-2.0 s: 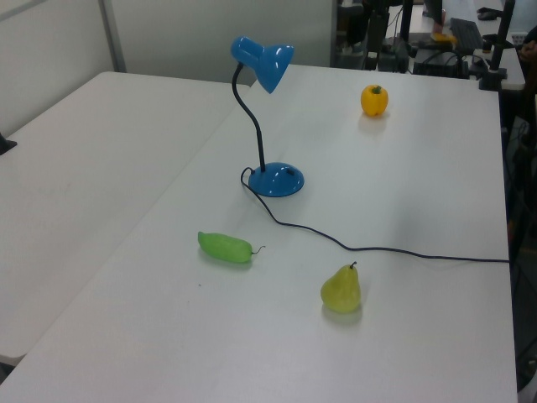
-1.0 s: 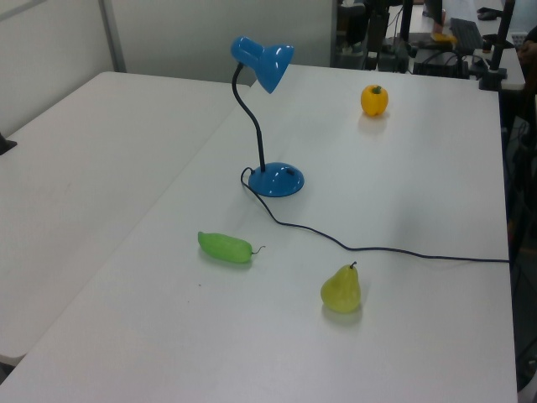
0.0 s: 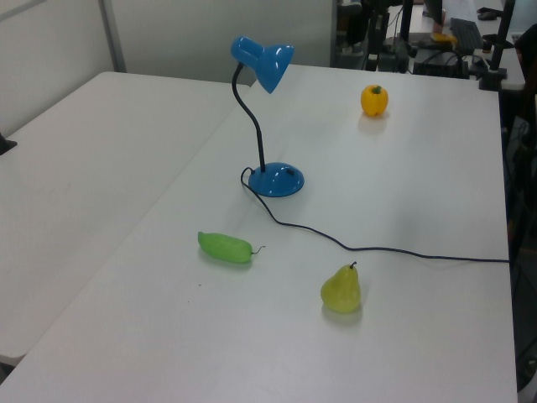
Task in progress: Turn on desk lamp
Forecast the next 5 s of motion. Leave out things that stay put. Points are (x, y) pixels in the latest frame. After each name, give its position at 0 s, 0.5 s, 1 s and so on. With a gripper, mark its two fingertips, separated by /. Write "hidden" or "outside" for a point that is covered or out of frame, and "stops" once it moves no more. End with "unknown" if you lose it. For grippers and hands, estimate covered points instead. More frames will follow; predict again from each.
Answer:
gripper: (372, 66)/(371, 71) (371, 70)/(371, 71) (371, 71)/(371, 71) (375, 84)/(375, 84) (363, 114)/(363, 114) (344, 133)/(344, 133) (322, 143)/(322, 143) (305, 154)/(305, 154) (293, 160)/(293, 161) (290, 167)/(290, 167) (290, 169)/(290, 169)

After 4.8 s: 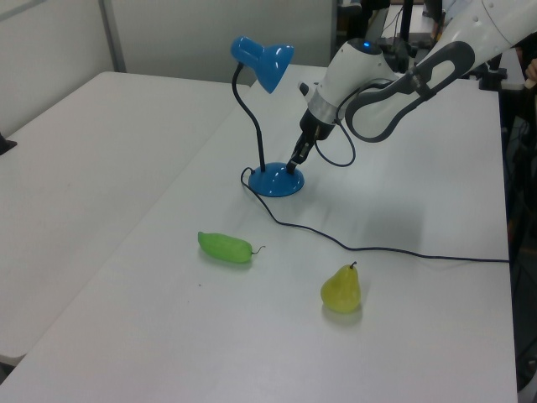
gripper: (290, 168)/(290, 169) (288, 168)/(288, 168) (288, 168)/(288, 168) (288, 168)/(288, 168) (288, 169)/(287, 169) (288, 167)/(288, 167) (317, 162)/(317, 162) (358, 137)/(356, 149) (391, 85)/(380, 99) (400, 46)/(386, 55) (386, 40)/(379, 49)

